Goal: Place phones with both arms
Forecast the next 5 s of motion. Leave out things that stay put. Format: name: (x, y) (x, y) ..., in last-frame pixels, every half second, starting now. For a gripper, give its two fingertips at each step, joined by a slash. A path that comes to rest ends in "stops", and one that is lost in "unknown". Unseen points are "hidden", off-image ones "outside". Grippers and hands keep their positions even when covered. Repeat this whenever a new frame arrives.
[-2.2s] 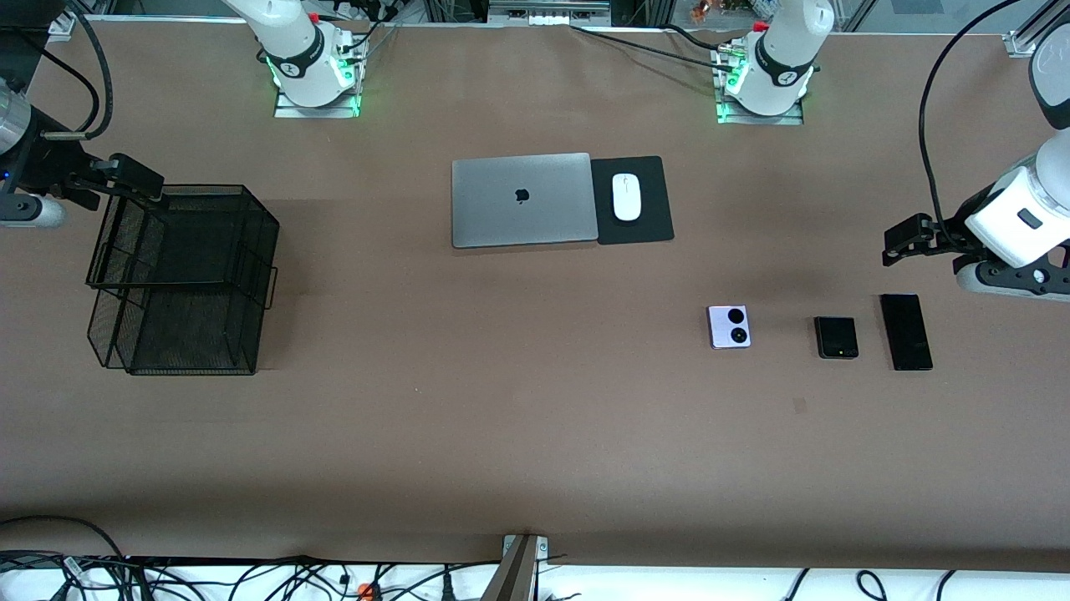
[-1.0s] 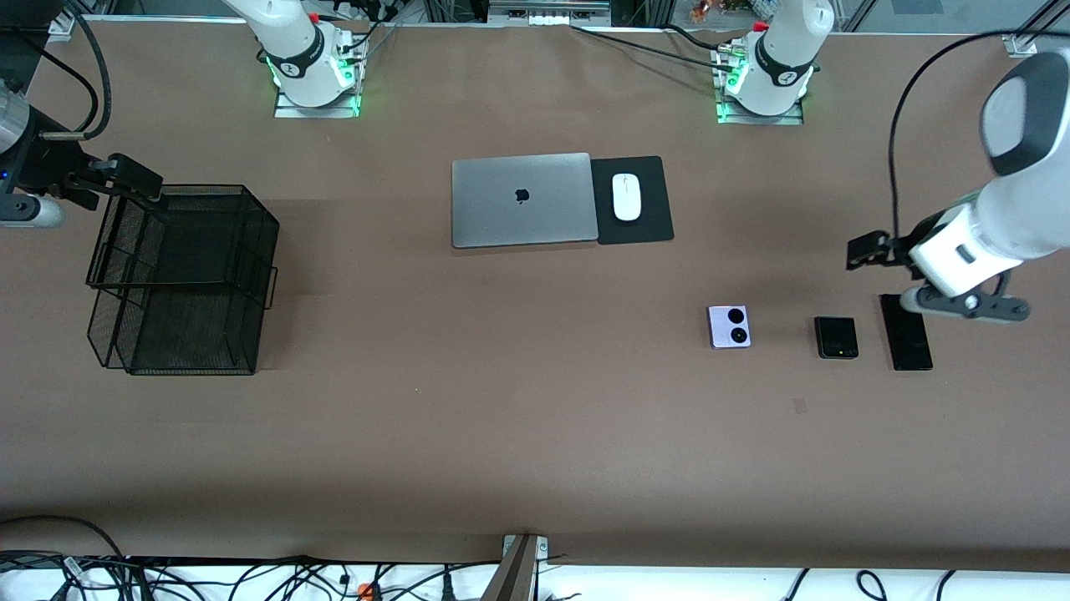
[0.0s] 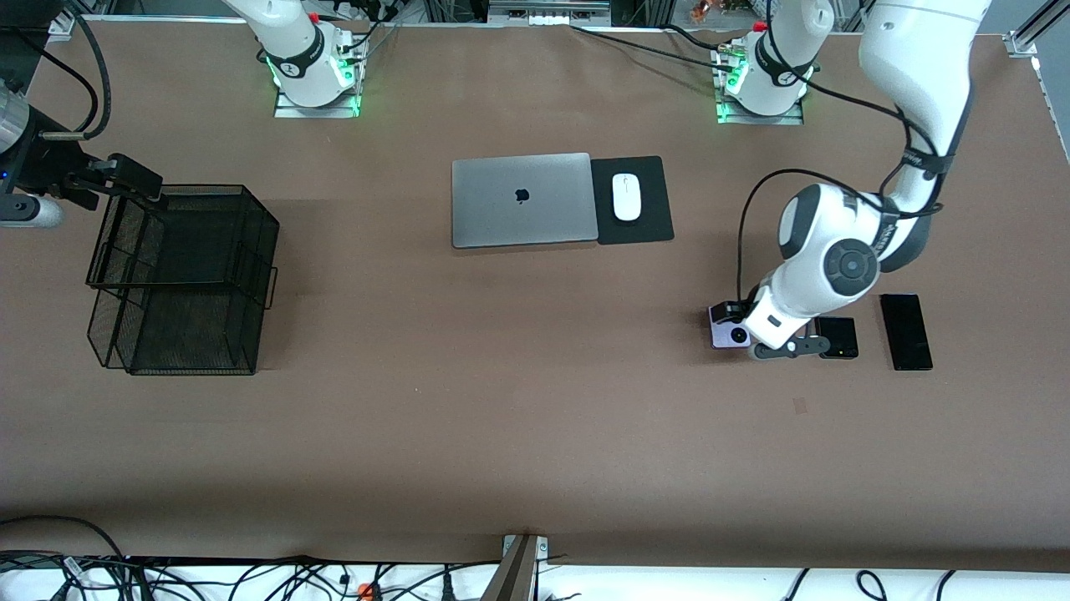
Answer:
lavender flip phone: (729, 327) (729, 327) (729, 327) (729, 327) (729, 327) (724, 327) (684, 321) (601, 309) (552, 309) (503, 309) (478, 309)
robot's left gripper: (717, 319)/(761, 314) (706, 320)/(748, 316) (704, 322)/(746, 320) (704, 322)/(746, 321) (707, 327)/(743, 326) (710, 334)/(747, 332) (662, 317)/(702, 316) (558, 304)/(598, 298) (466, 278)/(505, 272) (442, 292)/(480, 285) (453, 304)/(489, 299)

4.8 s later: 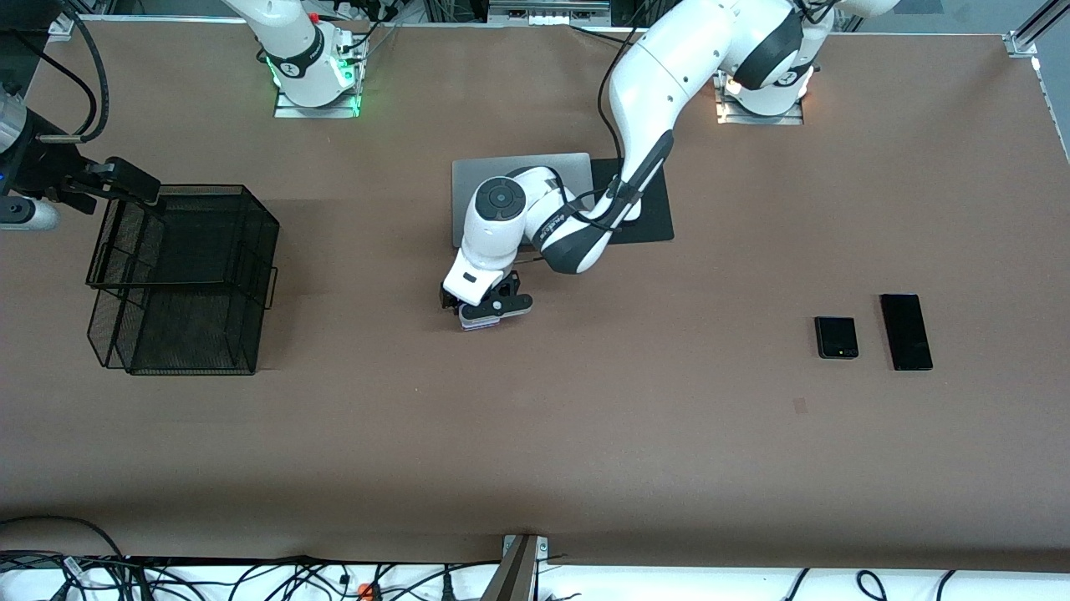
lavender flip phone: (478, 309) (478, 309) (478, 309) (478, 309) (478, 309) (478, 309) (478, 309) (478, 309) (478, 309) (427, 326) (293, 300)
robot's left gripper: (455, 309)/(491, 302) (451, 300)/(487, 297) (455, 307)/(494, 303) (455, 319)/(500, 313) (576, 342)/(626, 325) (759, 311)/(817, 300) (847, 318)/(902, 312) (832, 331)/(878, 325) (816, 337)/(859, 334) (818, 335)/(860, 333) (815, 337)/(850, 336)
robot's right gripper: (95, 208)/(159, 210) (95, 208)/(159, 210) (94, 208)/(159, 210) (97, 211)/(162, 212) (167, 252)/(226, 250) (319, 299)/(371, 298) (425, 307)/(471, 306) (455, 310)/(497, 307) (455, 310)/(494, 306) (421, 324)/(461, 324) (265, 306)/(311, 310)

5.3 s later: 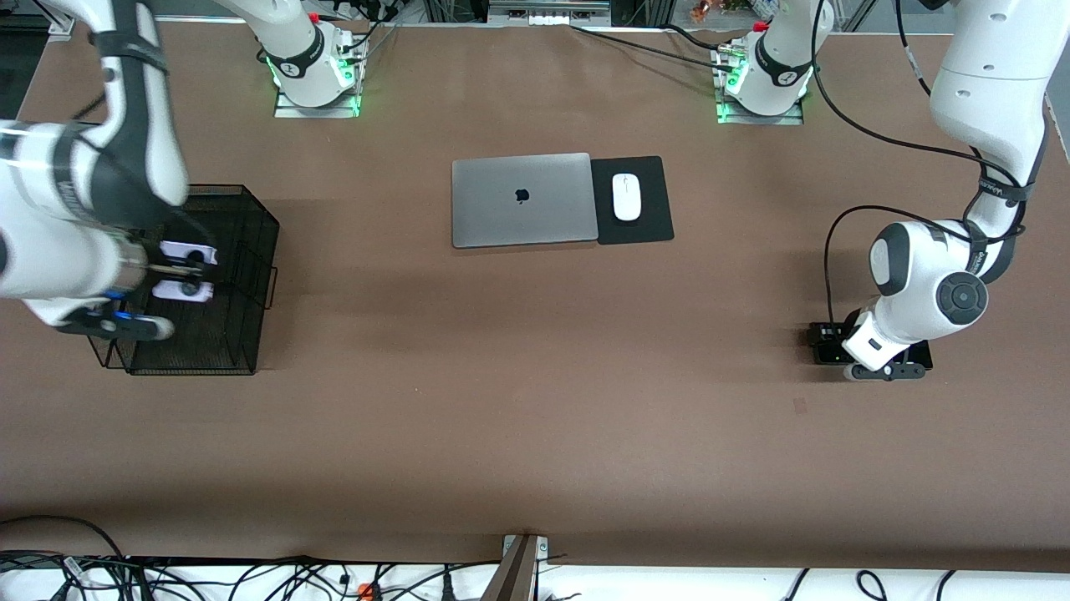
lavender flip phone: (186, 272) (144, 245) (143, 242) (147, 243) (151, 244) (152, 244) (152, 244) (152, 244) (152, 244) hidden (152, 244)
small black flip phone: (831, 342) (745, 331) (590, 324) (539, 320) (494, 316) (483, 318) stops
robot's left gripper: (811, 342)/(846, 341) (731, 330)/(772, 329) (565, 320)/(604, 314) (490, 339)/(526, 333) (466, 312)/(502, 310) (464, 313)/(499, 312) (463, 313)/(498, 312) (459, 318)/(502, 317) (505, 329)/(553, 319) (645, 325)/(696, 309) (768, 322)/(820, 314)
robot's right gripper: (160, 265)/(209, 271) (115, 237)/(159, 243) (125, 236)/(167, 242) (89, 240)/(142, 245) (63, 256)/(124, 258) (67, 256)/(128, 258) (75, 256)/(135, 257) (76, 256)/(136, 256) (75, 253)/(136, 253) (119, 261)/(183, 252) (281, 298)/(333, 288)

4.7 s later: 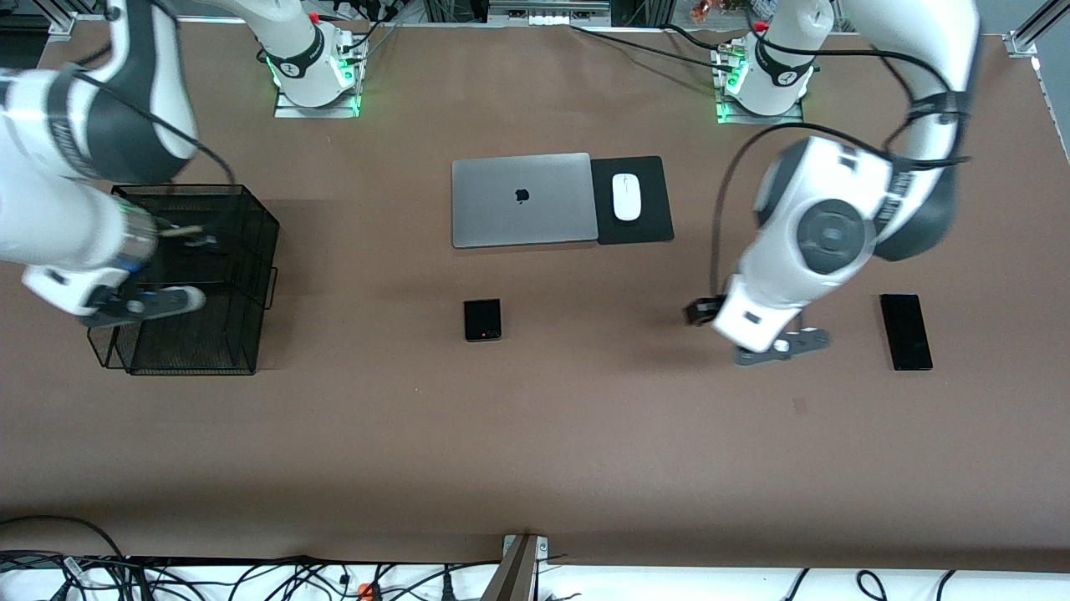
small black flip phone: (483, 319) (483, 319) (483, 319) (483, 319) (483, 319) (483, 319) (403, 328) (293, 341) (196, 337) (149, 322) (161, 321)
long black smartphone: (906, 332) (906, 332) (906, 332) (906, 332) (906, 332) (906, 332) (906, 332) (906, 332) (875, 333) (781, 324) (647, 309)
robot's left gripper: (699, 319)/(752, 307) (795, 324)/(847, 316) (864, 322)/(914, 315) (904, 326)/(950, 320) (900, 337)/(943, 332) (890, 338)/(932, 334) (888, 334)/(931, 331) (886, 333)/(921, 331) (874, 333)/(911, 335) (757, 320)/(798, 325) (587, 305)/(627, 307)
robot's right gripper: (177, 266)/(236, 255) (331, 312)/(380, 305) (441, 324)/(487, 325) (463, 319)/(506, 321) (461, 319)/(504, 318) (466, 315)/(501, 314) (441, 322)/(478, 323) (289, 338)/(331, 339) (167, 325)/(208, 328) (130, 308)/(168, 313) (151, 310)/(185, 315)

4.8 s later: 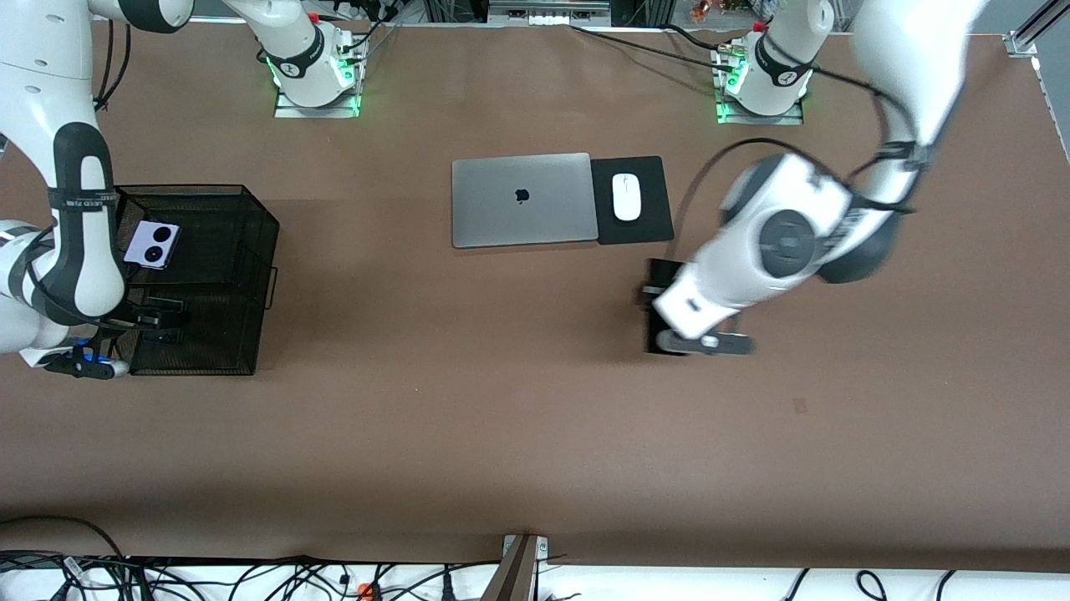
long black smartphone: (667, 307) (607, 314) (547, 321) (492, 327) stops
robot's left gripper: (641, 304)/(682, 307) (525, 320)/(563, 320) (474, 326)/(510, 327) (472, 325)/(507, 325) (468, 329)/(512, 328) (506, 349)/(554, 341) (644, 327)/(703, 316) (823, 298)/(890, 294) (892, 279)/(961, 279) (895, 276)/(963, 273) (906, 267)/(974, 263)
robot's right gripper: (151, 310)/(185, 315) (133, 321)/(176, 326) (107, 335)/(161, 334) (98, 326)/(160, 320) (124, 320)/(187, 313) (128, 319)/(191, 313) (185, 321)/(245, 317) (354, 350)/(406, 343) (452, 340)/(497, 335) (468, 335)/(511, 330) (477, 333)/(511, 328)

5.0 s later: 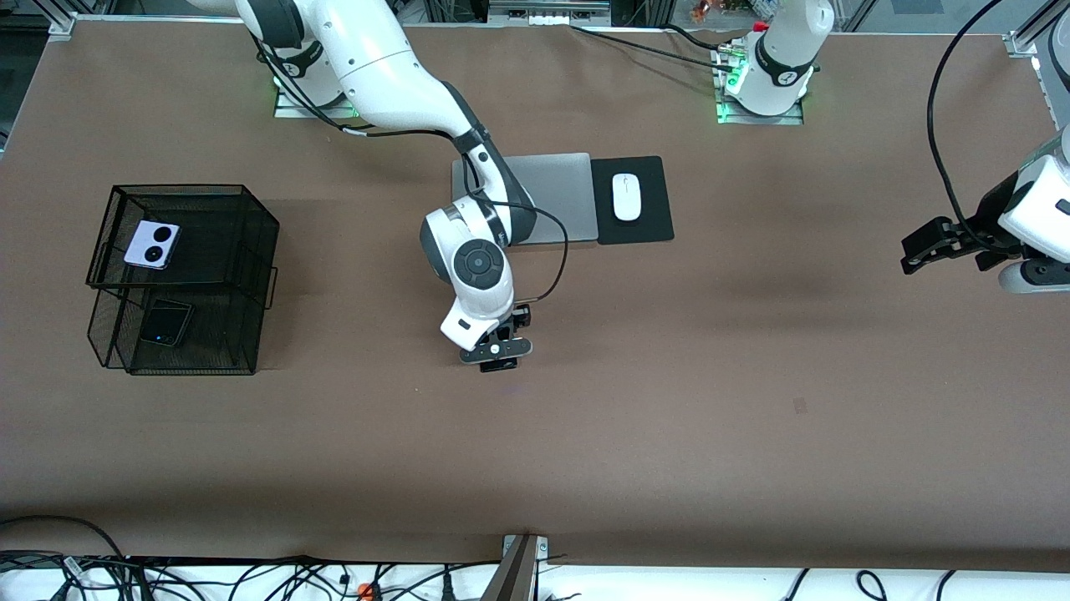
long black smartphone: (495, 332) (487, 337) (335, 310) (208, 245) (173, 215) (178, 221) (180, 229) (198, 234) stops
robot's right gripper: (477, 333)/(511, 328) (466, 339)/(501, 335) (329, 319)/(371, 324) (177, 233)/(222, 245) (156, 202)/(196, 215) (171, 215)/(206, 220) (169, 228)/(206, 232) (160, 241)/(207, 243) (112, 264)/(174, 260) (117, 263)/(181, 256) (108, 235)/(172, 233)

